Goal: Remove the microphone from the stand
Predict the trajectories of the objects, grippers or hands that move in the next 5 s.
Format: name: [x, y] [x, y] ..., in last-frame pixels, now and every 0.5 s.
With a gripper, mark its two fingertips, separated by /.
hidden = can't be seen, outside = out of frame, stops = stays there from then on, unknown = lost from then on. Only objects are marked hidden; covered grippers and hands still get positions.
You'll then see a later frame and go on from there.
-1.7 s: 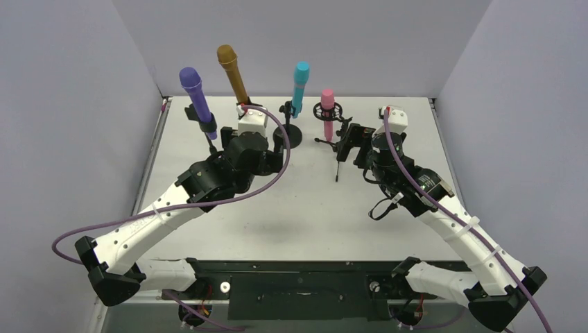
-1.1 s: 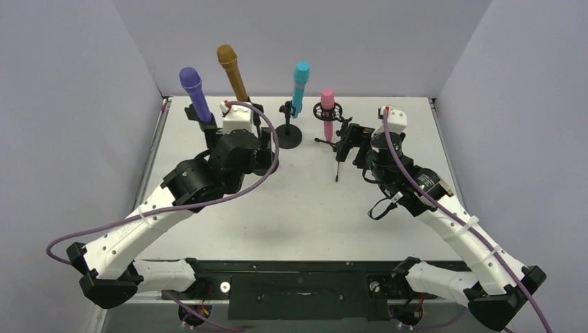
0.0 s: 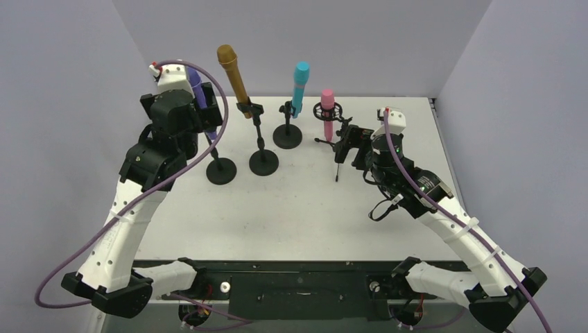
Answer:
purple microphone: [198, 100] [198, 100] [198, 100] [198, 100] [198, 100] [198, 100] [197, 101] [204, 106] [244, 117] [304, 124] [322, 142]
black round-base microphone stand: [212, 149] [212, 149] [212, 149] [212, 149] [212, 149] [212, 149] [212, 150] [217, 157] [250, 175] [294, 187] [310, 203]
robot's left gripper: [176, 111]/[211, 104] [175, 113]/[209, 108] [150, 125]/[185, 115] [137, 127]/[173, 115] [130, 125]/[167, 113] [129, 125]/[166, 113] [130, 124]/[167, 113] [130, 126]/[168, 115] [154, 124]/[189, 120] [238, 119]/[258, 134] [293, 145]/[291, 179]
robot's right gripper: [336, 145]/[365, 150] [295, 145]/[324, 141] [213, 146]/[239, 128] [194, 142]/[218, 123] [188, 132]/[210, 117] [190, 124]/[208, 113] [192, 124]/[205, 117] [195, 126]/[205, 121] [232, 149]/[241, 141] [299, 154]/[307, 146] [310, 173]/[315, 163]

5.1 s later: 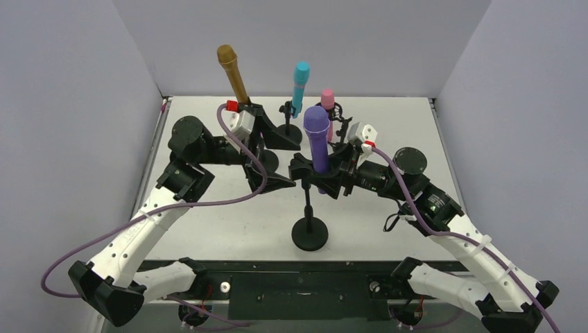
purple microphone: [318, 145] [312, 143] [306, 143] [302, 146] [310, 150] [313, 153] [313, 156] [313, 158] [313, 158] [315, 156] [319, 155]
black round-base microphone stand: [310, 207] [303, 204] [299, 200] [297, 200] [299, 200] [300, 201] [301, 203] [301, 204] stops
robot's left gripper: [300, 150]/[296, 183] [299, 152]/[297, 183] [296, 155]/[298, 179] [288, 156]/[295, 181] [290, 159]/[296, 184] [292, 161]/[297, 187] [297, 163]/[300, 188] stops
robot's right gripper: [307, 176]/[312, 166] [301, 174]/[305, 163] [296, 170]/[300, 159] [293, 172]/[297, 162] [298, 173]/[303, 163] [297, 180]/[305, 164] [299, 177]/[310, 155] [299, 162]/[311, 143] [295, 155]/[299, 148] [296, 153]/[301, 146] [300, 152]/[305, 145]

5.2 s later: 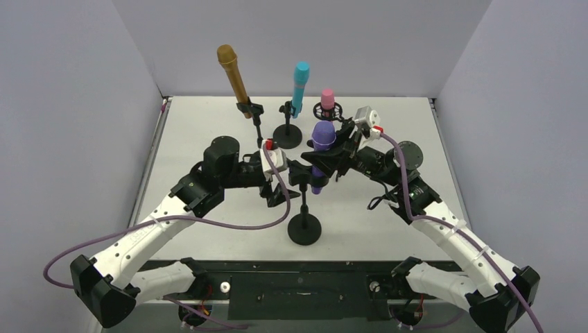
purple microphone: [321, 155] [320, 158] [320, 159] [321, 158] [322, 156] [358, 106] [381, 152] [380, 167] stops
black round-base microphone stand: [306, 207] [306, 209] [306, 210] [307, 211] [307, 211] [302, 202] [283, 194] [274, 193] [271, 192] [274, 193] [276, 193]
robot's left gripper: [296, 167]/[301, 193] [296, 164]/[298, 187] [300, 166]/[301, 189] [300, 175]/[301, 188] [300, 178]/[301, 185] [294, 170]/[297, 181] [276, 162]/[283, 173] [255, 162]/[265, 172] [259, 162]/[268, 172] stops
robot's right gripper: [302, 153]/[305, 146] [301, 161]/[303, 153] [301, 161]/[303, 152] [302, 160]/[304, 151] [304, 157]/[306, 148] [331, 98]/[337, 91] [380, 129]/[388, 131] [379, 159]/[385, 162] [377, 163]/[384, 166] [375, 162]/[387, 167] [377, 151]/[390, 156]

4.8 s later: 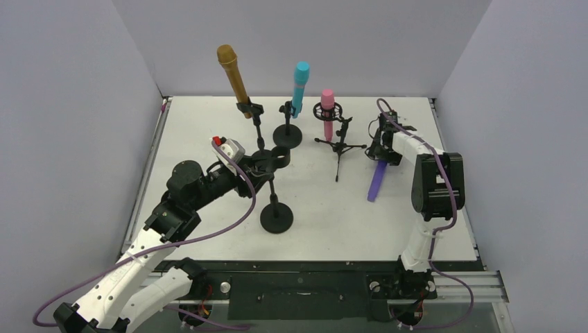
robot's right gripper: [376, 159]/[388, 164] [381, 140]/[395, 146] [315, 175]/[330, 172] [275, 200]/[287, 193] [269, 195]/[273, 193] [265, 199]/[273, 195] [266, 197]/[270, 194] [259, 205]/[263, 199] [260, 208]/[266, 199] [269, 203]/[283, 189] [270, 197]/[287, 188]

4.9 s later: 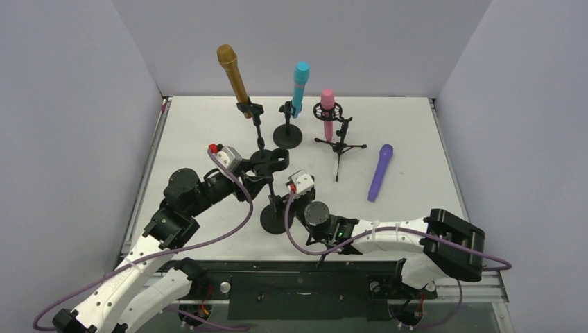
black round-base microphone stand: [275, 195] [275, 193] [274, 190] [275, 190] [275, 190] [276, 190] [276, 190] [276, 192] [276, 200] [280, 204] [305, 201]
robot's left gripper: [261, 165]/[270, 175] [263, 163]/[272, 174] [262, 162]/[272, 173] [263, 164]/[272, 174] [262, 164]/[271, 174] [263, 164]/[272, 175] [266, 163]/[275, 173] [264, 165]/[273, 176] [266, 184]/[275, 193] [270, 184]/[279, 193] [303, 180]/[311, 190]
robot's right gripper: [270, 197]/[289, 186] [271, 198]/[276, 196] [270, 195]/[274, 193] [266, 198]/[274, 189] [280, 195]/[293, 184] [308, 160]/[308, 160] [272, 142]/[272, 142] [259, 143]/[259, 143] [271, 165]/[271, 165] [267, 164]/[275, 163] [337, 117]/[363, 123]

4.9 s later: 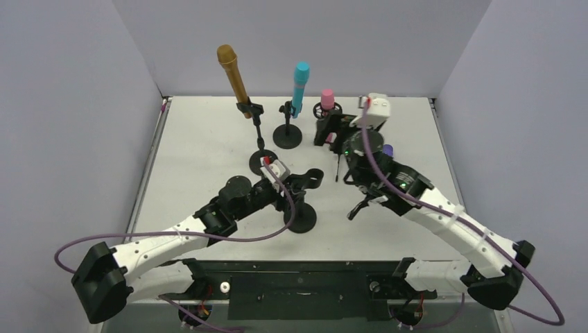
black round-base microphone stand: [302, 202] [326, 195] [343, 190] stops
robot's left gripper: [297, 181]/[305, 191] [332, 172]/[340, 183] [343, 167]/[351, 177] [343, 153]/[360, 175] [314, 131]/[336, 152] [216, 111]/[246, 109] [212, 99]/[238, 93] [222, 100]/[246, 97] [213, 107]/[239, 104] [206, 109]/[232, 105] [206, 111]/[233, 107]
robot's right gripper: [318, 122]/[344, 126] [373, 127]/[397, 137] [372, 128]/[396, 137] [368, 129]/[393, 138] [356, 116]/[382, 121] [302, 124]/[326, 117] [296, 132]/[320, 125] [259, 137]/[279, 124] [248, 129]/[267, 115] [249, 120]/[260, 112] [244, 110]/[255, 103]

